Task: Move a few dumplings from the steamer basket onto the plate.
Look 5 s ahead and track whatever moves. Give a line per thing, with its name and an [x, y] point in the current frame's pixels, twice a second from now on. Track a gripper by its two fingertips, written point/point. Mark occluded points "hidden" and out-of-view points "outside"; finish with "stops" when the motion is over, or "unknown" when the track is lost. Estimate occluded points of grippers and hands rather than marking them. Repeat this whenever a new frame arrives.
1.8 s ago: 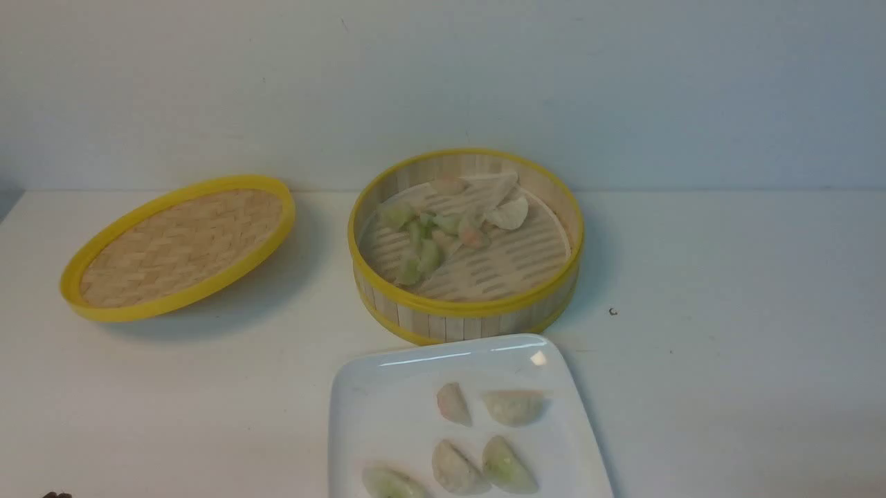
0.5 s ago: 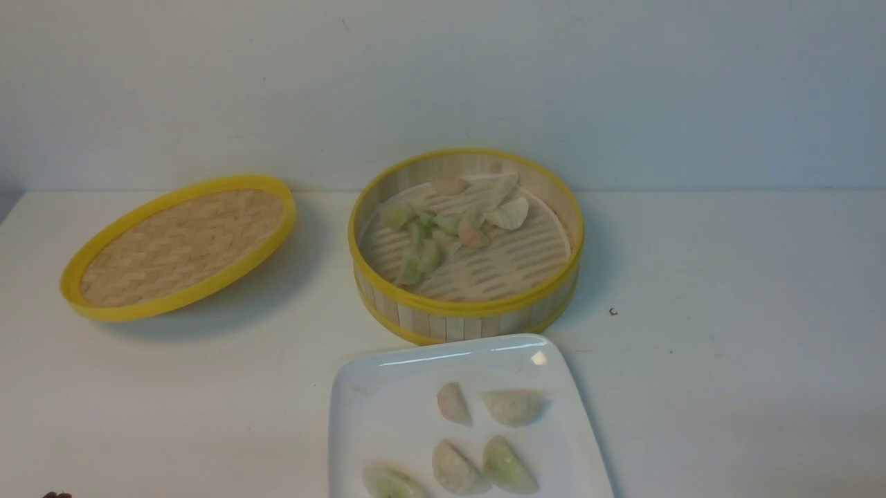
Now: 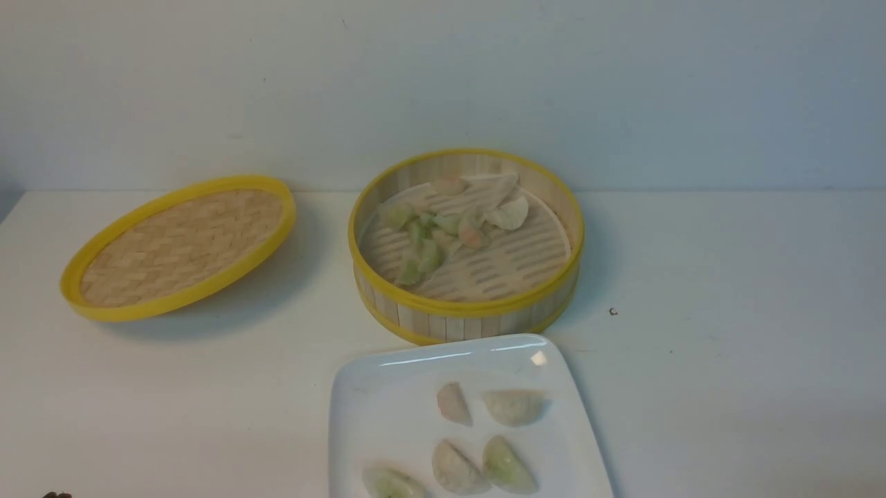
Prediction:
green dumpling: [408, 271] [408, 271] [408, 271] [408, 271] [408, 271] [408, 271] [408, 271] [402, 245] [395, 225] [380, 285] [370, 394]
green dumpling: [429, 256] [429, 256] [429, 256] [429, 256] [429, 256] [429, 256] [428, 256] [424, 231] [419, 209] [411, 260] [405, 367]
robot's left gripper: outside [1, 419]/[1, 419] outside [48, 175]/[48, 175] [269, 316]/[269, 316] [387, 216]/[387, 216] [389, 253]/[418, 268] [406, 261]/[422, 273] [399, 175]/[409, 182] [385, 257]/[397, 263] [374, 405]/[385, 414]
robot's right gripper: outside outside outside outside [790, 304]/[790, 304] [741, 296]/[741, 296] [741, 296]/[741, 296] [741, 297]/[741, 297] [740, 308]/[740, 308] stops

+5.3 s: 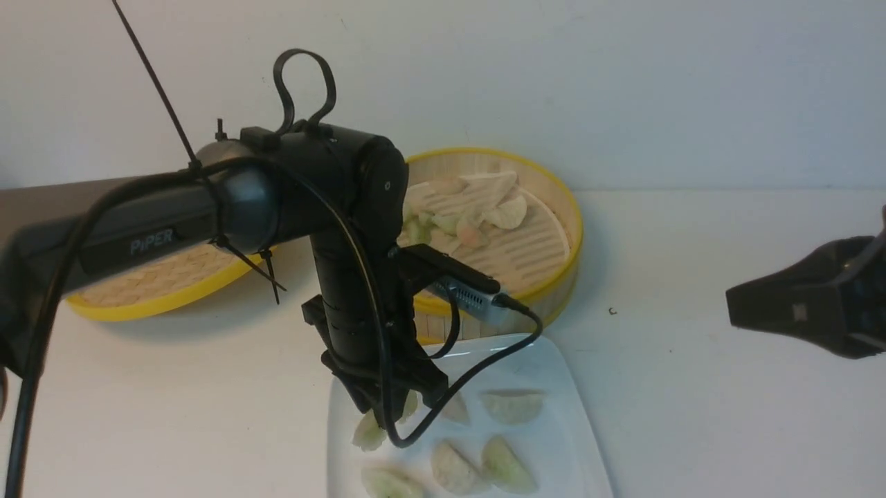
green dumpling: [370, 430] [367, 439] [365, 448] stops
green dumpling: [404, 405] [420, 411] [436, 417] stops
white dumpling: [508, 213] [508, 213] [508, 213] [508, 213] [507, 216] [505, 220] hidden hidden hidden [522, 495] [522, 495]
robot's left gripper: [374, 409]/[389, 420] [370, 372]/[417, 405] [387, 291]/[387, 291] [291, 288]/[291, 288] [250, 269]/[250, 269] [244, 267]/[244, 267] [242, 266]/[242, 266] [260, 275]/[260, 275] [261, 276]/[261, 276] [241, 255]/[241, 255] [268, 189]/[268, 189]
robot's right gripper: [740, 308]/[740, 308] [738, 284]/[738, 284] [629, 197]/[630, 197] [529, 165]/[542, 163] [496, 208]/[530, 201] [500, 219]/[513, 217] [546, 129]/[562, 125] [536, 444]/[552, 431] [477, 482]/[518, 444] [767, 190]/[767, 190] outside

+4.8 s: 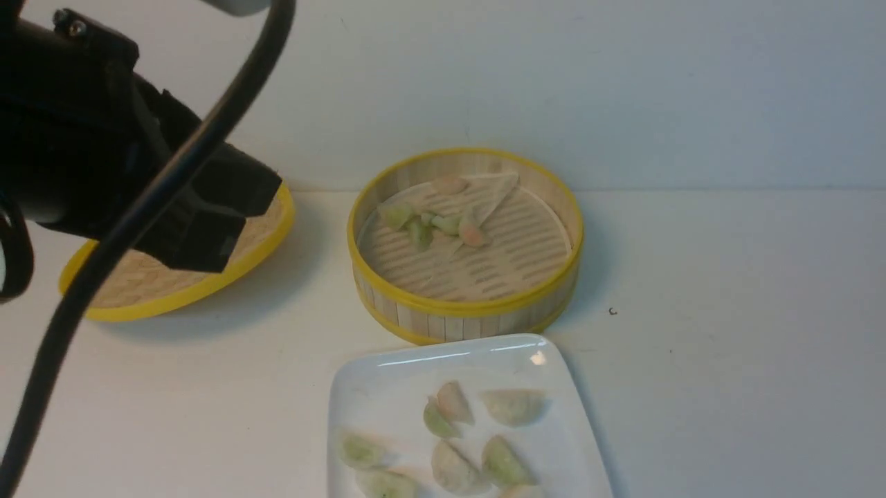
robot's left gripper: [265, 191]/[265, 191] [258, 239]/[258, 239] [174, 320]/[174, 320] [151, 332]/[151, 332] [55, 476]/[55, 476] outside stops

